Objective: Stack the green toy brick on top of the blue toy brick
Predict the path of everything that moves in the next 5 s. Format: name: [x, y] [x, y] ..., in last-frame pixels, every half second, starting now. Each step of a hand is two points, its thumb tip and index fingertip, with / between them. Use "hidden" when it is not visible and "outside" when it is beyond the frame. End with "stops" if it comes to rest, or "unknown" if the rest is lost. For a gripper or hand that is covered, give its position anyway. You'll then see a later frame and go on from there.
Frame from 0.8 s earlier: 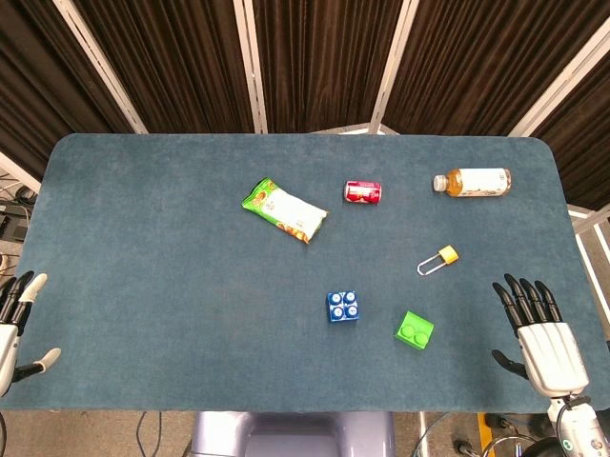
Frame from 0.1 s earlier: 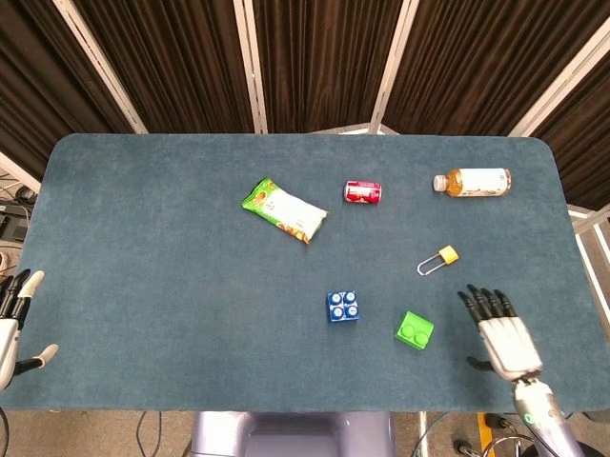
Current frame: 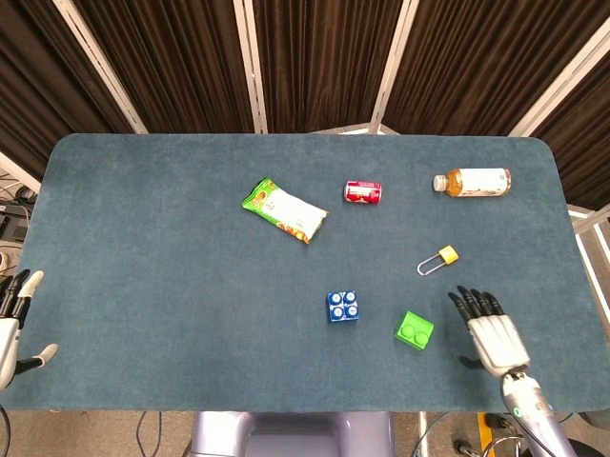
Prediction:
green toy brick: [415, 330] [415, 330] [415, 327] [415, 323] [407, 316] [383, 297] [343, 304] [333, 305] [341, 303] stops
right robot hand: [461, 359]/[450, 294] [434, 355]/[421, 292] [419, 348]/[408, 291] [420, 341]/[412, 295] [412, 333]/[407, 300] [392, 316]/[383, 287] [350, 320]/[332, 297] [338, 320]/[317, 300] [345, 318]/[326, 296] stops

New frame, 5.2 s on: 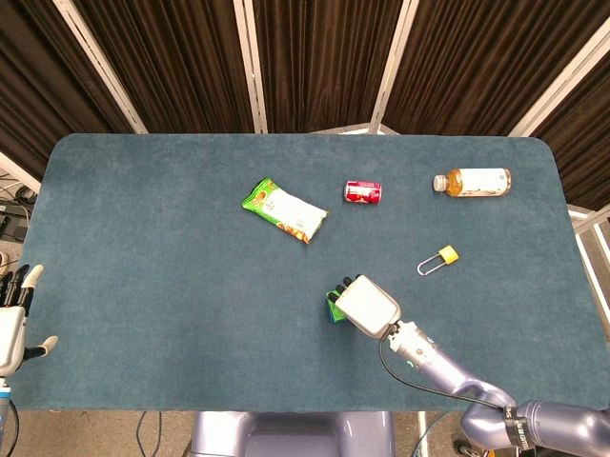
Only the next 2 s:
right robot hand: [348, 320]/[329, 296] [347, 320]/[328, 296] [347, 320]/[324, 292] [360, 316]/[330, 279] [379, 310]/[348, 271]

